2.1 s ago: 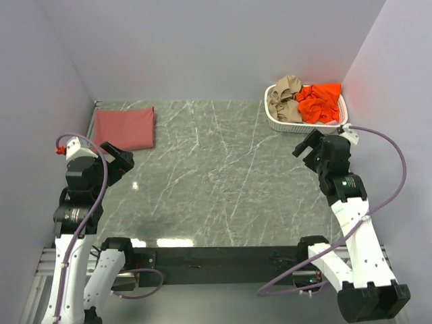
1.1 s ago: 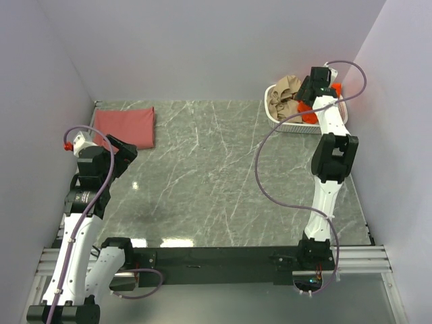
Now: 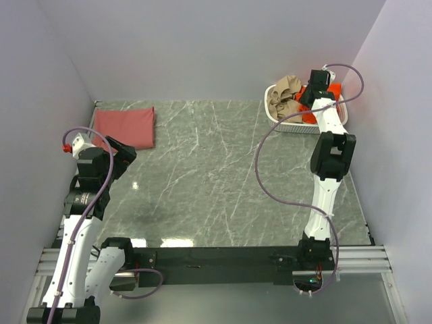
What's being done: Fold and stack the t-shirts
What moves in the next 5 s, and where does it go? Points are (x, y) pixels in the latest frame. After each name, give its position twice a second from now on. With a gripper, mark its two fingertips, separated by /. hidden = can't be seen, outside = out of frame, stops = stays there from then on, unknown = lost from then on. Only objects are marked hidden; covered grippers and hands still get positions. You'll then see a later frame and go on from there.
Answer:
orange t-shirt: (319, 103) (317, 99) (295, 97) (221, 131) (211, 190) (219, 192) (219, 192) (219, 192) (218, 189) (220, 188) (226, 191)
robot's left gripper: (118, 165)/(132, 148) (120, 164)/(134, 147) (120, 166)/(136, 151) (115, 176)/(131, 159) (129, 183)/(145, 166) (162, 195)/(180, 183) (191, 180)/(206, 175) (199, 183)/(201, 183) (199, 174)/(199, 174) (196, 169)/(196, 169) (190, 178)/(191, 178)
robot's right gripper: (305, 101)/(305, 101) (319, 78)/(319, 78) (319, 15)/(319, 15) (254, 47)/(254, 47) (292, 166)/(293, 168) (290, 165)/(306, 179) (290, 173)/(307, 187) (289, 180)/(305, 193) (280, 190)/(296, 201) (289, 196)/(289, 196) (296, 183)/(296, 183)

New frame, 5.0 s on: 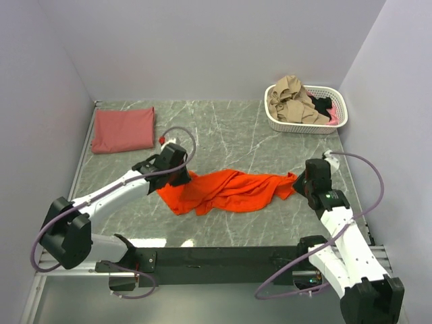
orange t-shirt: (226, 191) (226, 190) (251, 165) (227, 186) (233, 170) (245, 138) (247, 177) (231, 198) (220, 201) (220, 200) (221, 195)
robot's left gripper: (190, 179)/(191, 178) (179, 164)/(179, 164) (146, 142)/(146, 142) (161, 138)/(161, 138) (167, 128)/(167, 128) (119, 110)/(119, 110) (87, 124)/(87, 124) (140, 118)/(144, 115) (146, 143)/(163, 129) (147, 160)/(165, 147) (154, 174)/(172, 162)
robot's right gripper: (296, 183)/(296, 183) (310, 167)/(310, 167) (371, 156)/(371, 156) (308, 147)/(308, 147) (299, 129)/(299, 129) (368, 117)/(368, 117) (424, 156)/(424, 156) (315, 104)/(315, 104) (278, 123)/(297, 129) (270, 155)/(288, 163) (267, 166)/(284, 174)

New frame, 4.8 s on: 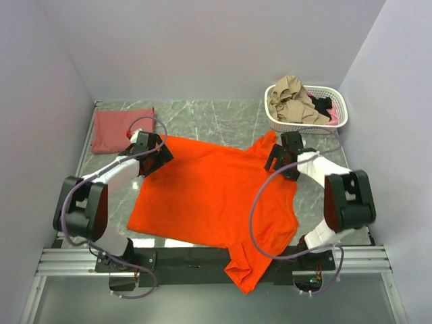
orange t-shirt: (220, 200) (222, 186) (222, 181) stops
robot's left gripper: (153, 170)/(171, 157) (157, 161)/(174, 150) (156, 156)/(173, 144) (141, 184)/(156, 167) (133, 211)/(146, 191) (132, 212)/(144, 192) (131, 212)/(143, 192) (132, 211)/(145, 191) stops
robot's right gripper: (267, 169)/(286, 177) (267, 154)/(283, 160) (266, 142)/(283, 147) (239, 190)/(258, 189) (234, 238)/(254, 233) (217, 252)/(236, 245) (208, 253)/(226, 242) (220, 246)/(239, 238) (204, 245)/(222, 235) (196, 250)/(212, 236) (238, 223)/(258, 225)

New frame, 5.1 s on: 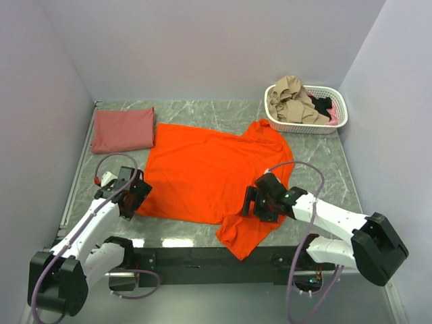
orange t-shirt: (219, 180) (220, 174) (220, 174) (220, 174) (220, 174) (220, 174) (220, 174) (220, 173) (222, 165) (225, 160) (208, 199)
robot's left gripper: (135, 211)/(148, 191) (134, 210)/(147, 190) (133, 217)/(144, 198) (138, 215)/(141, 211) (141, 210)/(141, 210) (142, 207)/(142, 207) (142, 207)/(142, 207) (142, 206)/(142, 206) (131, 164)/(131, 164) (86, 125)/(86, 125) (39, 125)/(39, 125)
robot's right gripper: (241, 215)/(260, 220) (248, 189)/(267, 195) (259, 191)/(279, 197) (264, 202)/(285, 209) (270, 209)/(291, 218) (263, 230)/(280, 237) (265, 234)/(273, 238) (269, 233)/(269, 233) (283, 172)/(283, 172) (361, 134)/(361, 134) (375, 132)/(375, 132)

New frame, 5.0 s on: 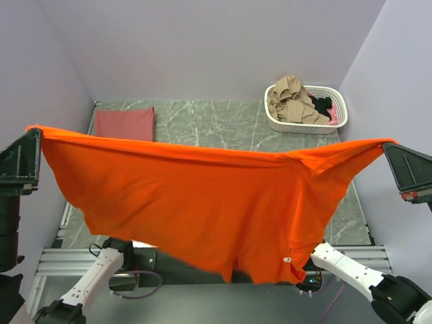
orange t-shirt: (208, 199) (208, 192) (211, 187) (211, 183) (214, 163) (224, 198) (213, 212) (215, 203) (214, 204) (212, 207) (210, 209)
robot's left gripper: (36, 126)/(36, 126) (122, 120)/(122, 120) (143, 127)/(143, 127) (132, 126)/(132, 126) (70, 116)/(70, 116) (62, 107)/(62, 107) (145, 148)/(145, 148) (153, 137)/(153, 137) (151, 138)/(151, 138) (147, 150)/(147, 150) (143, 153)/(143, 153)
robot's right gripper: (377, 133)/(377, 133) (306, 114)/(306, 114) (271, 123)/(271, 123) (283, 118)/(283, 118) (358, 136)/(358, 136) (391, 135)/(391, 135) (289, 141)/(289, 141) (276, 138)/(276, 138) (277, 152)/(277, 152) (275, 177)/(275, 177) (274, 192)/(274, 192)

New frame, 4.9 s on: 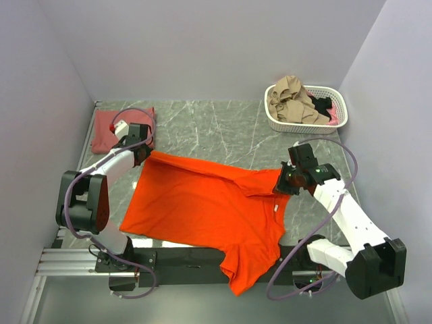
orange t-shirt: (210, 209) (210, 209) (210, 209) (210, 209) (210, 209) (210, 209) (211, 209) (211, 209) (212, 209) (217, 202) (219, 194)
robot's left gripper: (144, 153)/(144, 153) (138, 164)/(144, 158) (128, 165)/(144, 149) (129, 183)/(145, 165) (129, 183)/(145, 165) (130, 183)/(145, 166) (131, 184)/(147, 167) (134, 181)/(150, 164) (148, 165)/(163, 150) (150, 161)/(166, 148) (149, 155)/(165, 142)
robot's right gripper: (273, 191)/(273, 191) (271, 209)/(272, 210) (249, 195)/(263, 194) (238, 204)/(248, 202) (244, 199)/(246, 199) (240, 198)/(240, 198) (233, 202)/(235, 202) (231, 189)/(252, 188) (255, 179)/(274, 185) (261, 166)/(280, 170) (260, 157)/(278, 156)

